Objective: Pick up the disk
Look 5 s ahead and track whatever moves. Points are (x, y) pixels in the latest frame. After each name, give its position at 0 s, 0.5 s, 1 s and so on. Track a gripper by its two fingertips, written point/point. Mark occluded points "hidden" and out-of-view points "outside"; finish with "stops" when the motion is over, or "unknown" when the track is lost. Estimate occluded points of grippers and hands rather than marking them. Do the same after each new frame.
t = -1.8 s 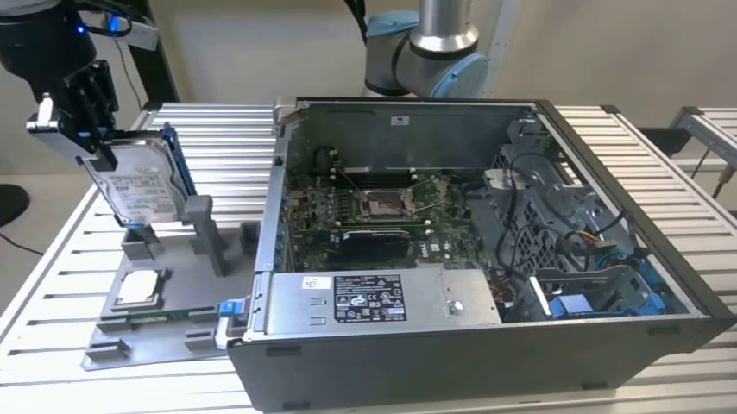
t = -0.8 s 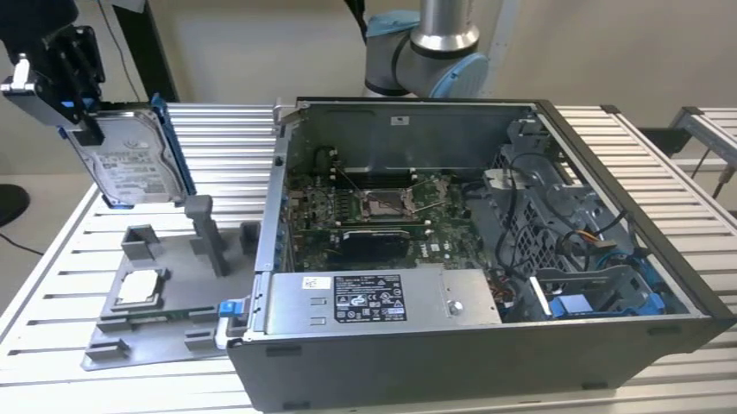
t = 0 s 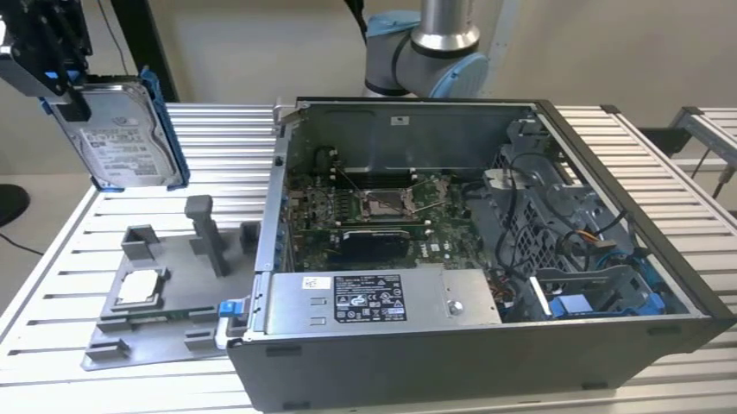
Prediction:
hard disk in blue caddy: (119, 133) (112, 119) (105, 105) (100, 94) (96, 83) (94, 78) (98, 76) (106, 74) (119, 74) (135, 75) (148, 76)
gripper: (87, 112)/(87, 112) (79, 98)/(79, 98) (69, 80)/(69, 80) (60, 63)/(60, 63) (54, 52)/(54, 52) (54, 49)/(54, 49) (56, 47)/(56, 47) (65, 44)/(65, 44) (83, 44)/(83, 44) (102, 46)/(102, 46) (123, 48)/(123, 48)

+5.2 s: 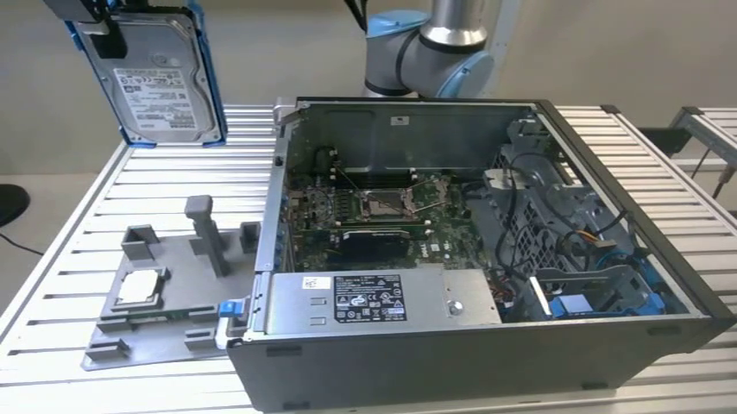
hard disk in blue caddy: (153, 76) (179, 78) (203, 80) (224, 82) (246, 85) (269, 87) (295, 90) (307, 92) (331, 99) (338, 104) (346, 109)
gripper: (132, 48)/(132, 48) (155, 51)/(155, 51) (179, 53)/(179, 53) (202, 54)/(202, 54) (225, 56)/(225, 56) (248, 59)/(248, 59) (271, 61)/(271, 61) (295, 63)/(295, 63) (313, 69)/(313, 69) (321, 77)/(321, 77) (328, 80)/(328, 80)

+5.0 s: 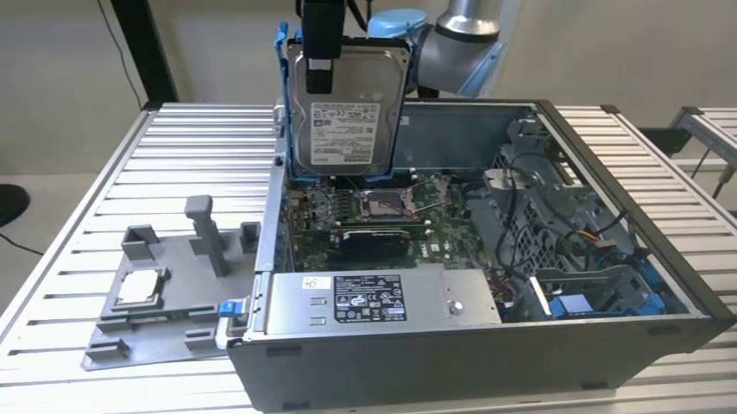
hard disk in blue caddy: (346, 109) (358, 112) (370, 115) (387, 118) (407, 121) (427, 124) (447, 128) (465, 131) (481, 134) (497, 137) (511, 142)
gripper: (328, 80)/(328, 80) (333, 84)/(333, 84) (346, 87)/(346, 87) (369, 90)/(369, 90) (394, 93)/(394, 93) (414, 96)/(414, 96) (432, 100)/(432, 100) (447, 103)/(447, 103) (460, 105)/(460, 105) (481, 109)/(481, 109) (499, 114)/(499, 114)

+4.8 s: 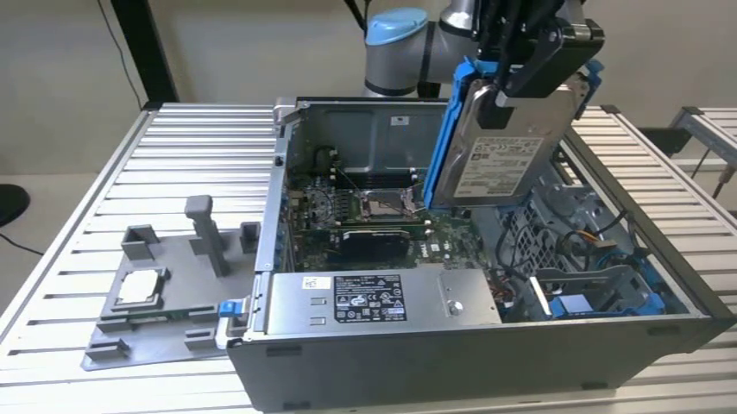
hard disk in blue caddy: (507, 139) (517, 147) (527, 156) (538, 164) (548, 173) (560, 182) (570, 190) (579, 198) (583, 201) (587, 204) (601, 204)
gripper: (492, 112)/(492, 112) (506, 118)/(506, 118) (516, 126)/(516, 126) (527, 135)/(527, 135) (538, 144)/(538, 144) (549, 153)/(549, 153) (561, 162)/(561, 162) (571, 171)/(571, 171) (577, 175)/(577, 175) (578, 177)/(578, 177) (595, 176)/(595, 176)

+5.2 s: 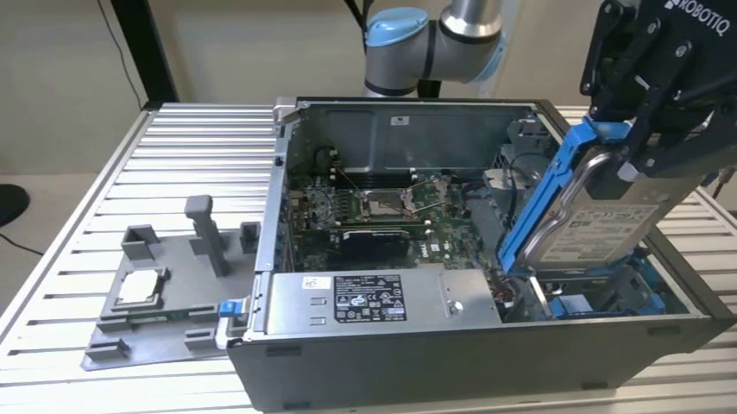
hard disk in blue caddy: (609, 204) (623, 203) (633, 202) (639, 200) (646, 198) (652, 196) (658, 194) (665, 195) (669, 197) stops
gripper: (602, 176)/(602, 176) (620, 175)/(620, 175) (626, 175)/(626, 175) (628, 175)/(628, 175) (623, 167)/(623, 167) (638, 166)/(638, 166) (651, 166)/(651, 166) (660, 167)/(660, 167) (666, 171)/(666, 171) stops

